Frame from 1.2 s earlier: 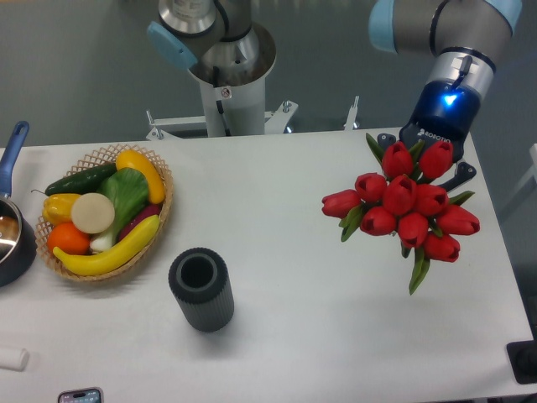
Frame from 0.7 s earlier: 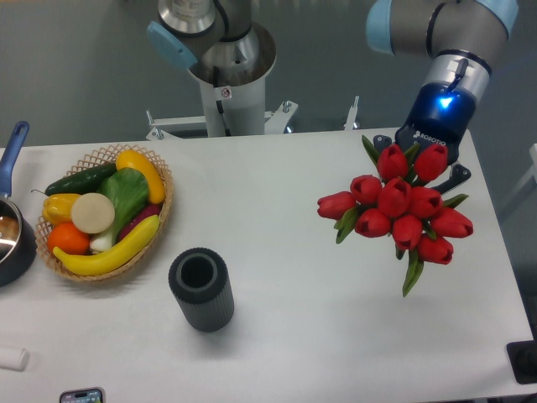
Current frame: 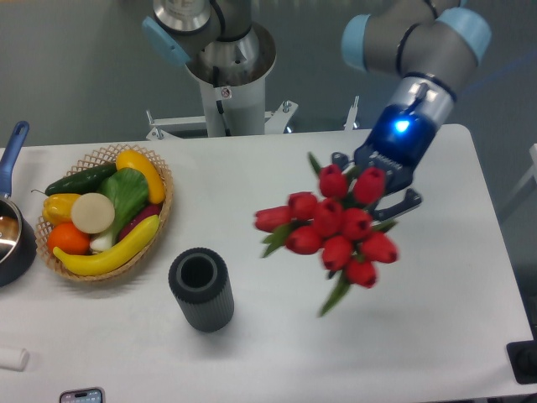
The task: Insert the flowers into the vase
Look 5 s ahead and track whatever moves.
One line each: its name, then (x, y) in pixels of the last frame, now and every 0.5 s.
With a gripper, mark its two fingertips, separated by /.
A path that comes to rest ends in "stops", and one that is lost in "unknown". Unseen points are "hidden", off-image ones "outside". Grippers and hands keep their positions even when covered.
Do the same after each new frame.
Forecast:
red tulip bouquet: (333, 229) (250, 212) (203, 191) (181, 189) (177, 203) (178, 221) (175, 243) (172, 259) (167, 270) (174, 279) (178, 280)
gripper: (349, 239)/(336, 231) (272, 244)/(261, 234) (220, 222)/(210, 210) (195, 228)/(186, 216) (195, 235)/(186, 223) (195, 247)/(186, 234) (188, 262)/(180, 250) (189, 269)/(182, 257) (189, 276)/(181, 264) (194, 283)/(181, 262) (203, 288)/(180, 253)

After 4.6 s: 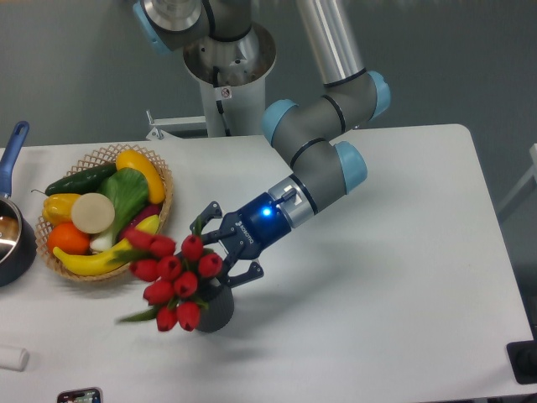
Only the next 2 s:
gripper: (196, 285)/(180, 259) (212, 290)/(183, 246) (249, 286)/(218, 248) (375, 253)/(331, 228) (433, 224)/(382, 202)

